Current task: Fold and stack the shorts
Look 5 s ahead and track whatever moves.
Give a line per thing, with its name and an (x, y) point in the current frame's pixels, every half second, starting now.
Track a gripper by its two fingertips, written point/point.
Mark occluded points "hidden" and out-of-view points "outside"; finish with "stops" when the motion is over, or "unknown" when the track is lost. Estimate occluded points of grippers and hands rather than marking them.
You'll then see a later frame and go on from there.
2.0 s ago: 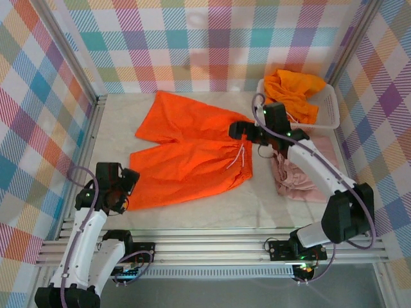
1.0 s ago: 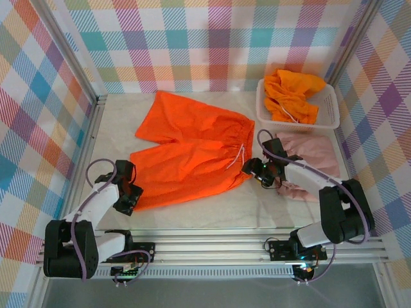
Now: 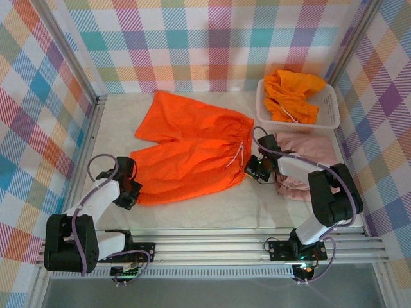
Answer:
red-orange shorts: (191, 150) (189, 144) (183, 140) (180, 142) (183, 141) (188, 139) (193, 139) (195, 139) (195, 139) (196, 143) (196, 150)
robot's left gripper: (133, 199)/(134, 199) (122, 178)/(122, 178) (106, 154)/(106, 154) (101, 146)/(101, 145) (118, 122)/(118, 122) (138, 95)/(138, 95) (145, 102)/(158, 93) (141, 103)/(158, 88) (153, 135)/(168, 121) (145, 160)/(161, 147) (132, 169)/(147, 151)
robot's right gripper: (246, 172)/(247, 173) (246, 162)/(247, 163) (248, 151)/(248, 151) (248, 155)/(248, 155) (250, 158)/(250, 159) (251, 151)/(251, 151) (255, 137)/(261, 149) (242, 120)/(252, 135) (223, 133)/(236, 145) (224, 147)/(238, 158) (224, 165)/(240, 174)

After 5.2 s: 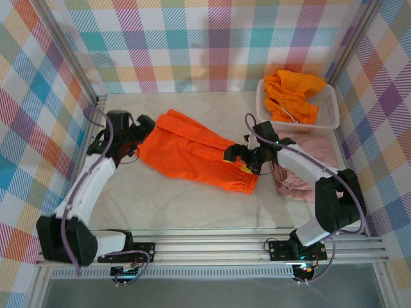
red-orange shorts: (196, 153) (196, 153) (197, 153) (198, 150) (198, 149) (198, 148) (198, 148) (193, 156) (190, 161) (188, 163) (197, 163)
robot's left gripper: (136, 143)/(150, 125) (157, 134)/(170, 118) (164, 130)/(176, 115) (167, 112)/(178, 96) (167, 114)/(178, 99) (150, 119)/(164, 104) (153, 151)/(167, 137) (145, 170)/(160, 155) (142, 178)/(157, 163) (142, 179)/(157, 164) (135, 165)/(150, 148)
robot's right gripper: (225, 160)/(241, 168) (227, 157)/(244, 164) (231, 148)/(247, 156) (234, 143)/(249, 153) (240, 136)/(252, 150) (241, 135)/(252, 149) (236, 148)/(248, 162) (245, 156)/(261, 165) (242, 161)/(257, 166) (243, 166)/(250, 167) (254, 161)/(255, 161)

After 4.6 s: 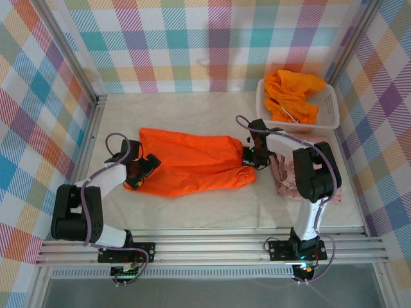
red-orange shorts: (188, 163) (199, 164) (227, 158) (229, 157) (222, 162) (221, 164) (218, 165) (216, 166) (216, 166) (216, 166) (211, 169)
robot's left gripper: (141, 181)/(156, 165) (136, 164)/(151, 147) (155, 166)/(169, 152) (186, 165)/(191, 161) (190, 178)/(193, 176) (200, 180)/(203, 177) (187, 185)/(199, 174) (160, 178)/(175, 161) (175, 163)/(190, 148) (211, 152)/(225, 138) (199, 173)/(214, 161)
robot's right gripper: (245, 166)/(247, 167) (257, 155)/(258, 155) (274, 131)/(275, 131) (268, 125)/(268, 125) (243, 134)/(244, 134) (218, 151)/(219, 151) (211, 154)/(213, 154) (181, 159)/(191, 160) (206, 122)/(220, 131) (214, 127)/(227, 138) (215, 125)/(227, 137)

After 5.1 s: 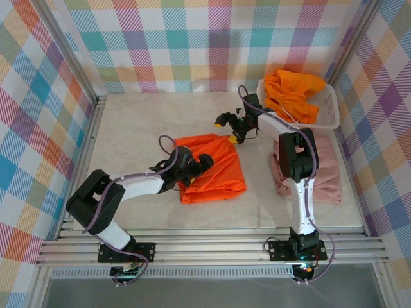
red-orange shorts: (210, 169) (209, 170) (208, 170) (208, 171) (207, 171) (220, 170) (240, 167) (260, 165) (279, 161) (296, 156) (303, 159)
robot's left gripper: (196, 175)/(211, 163) (192, 144)/(207, 132) (186, 174)/(203, 162) (186, 174)/(202, 162) (184, 172)/(199, 161) (173, 161)/(189, 150) (173, 164)/(188, 153) stops
robot's right gripper: (216, 126)/(228, 138) (228, 125)/(245, 132) (228, 154)/(245, 160) (223, 163)/(235, 167) (227, 169)/(228, 169) (241, 161)/(241, 161) (262, 155)/(262, 155) (280, 149)/(280, 149) (294, 141)/(294, 141) (319, 133)/(319, 133) (323, 142)/(344, 143)

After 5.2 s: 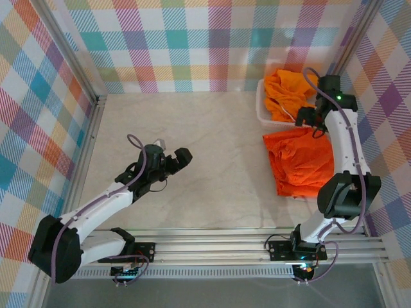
light orange shorts: (292, 96) (292, 96) (292, 95) (264, 104) (219, 120) (187, 130) (187, 130) (187, 130) (187, 130) (194, 135) (196, 136)
robot's left gripper: (173, 165)/(189, 154) (169, 164)/(186, 155) (169, 166)/(186, 157) (167, 165)/(184, 156) (162, 163)/(178, 153) (150, 165)/(168, 153) (142, 151)/(157, 134) (141, 134)/(152, 118) (138, 128)/(148, 113) (140, 143)/(152, 130) (143, 139)/(152, 128)
robot's right gripper: (303, 123)/(329, 128) (280, 98)/(301, 101) (286, 106)/(294, 107) (289, 81)/(290, 81) (240, 67)/(243, 66) (214, 129)/(233, 124) (213, 147)/(230, 145) (207, 152)/(220, 151) (213, 150)/(214, 150) (225, 144)/(226, 144) (228, 149)/(229, 149)

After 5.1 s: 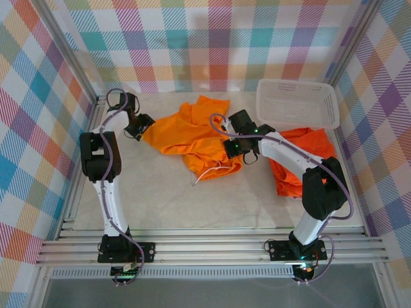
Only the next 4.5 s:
light orange shorts: (196, 136) (197, 137) (198, 138) (199, 139) (200, 139) (201, 139) (200, 138) (192, 136) (179, 141) (165, 146)
robot's left gripper: (144, 136)/(152, 126) (149, 136)/(154, 131) (153, 137)/(153, 136) (139, 132)/(149, 123) (143, 142)/(153, 134) (152, 136)/(158, 132) (153, 132)/(154, 132) (121, 96)/(122, 95) (77, 75)/(78, 74) (58, 61)/(58, 60)
robot's right gripper: (228, 149)/(229, 149) (229, 150)/(229, 150) (229, 150)/(229, 150) (232, 150)/(233, 149) (234, 151)/(234, 151) (235, 151)/(235, 151) (234, 151)/(235, 151) (230, 138)/(230, 138) (216, 129)/(216, 129) (212, 120)/(212, 120)

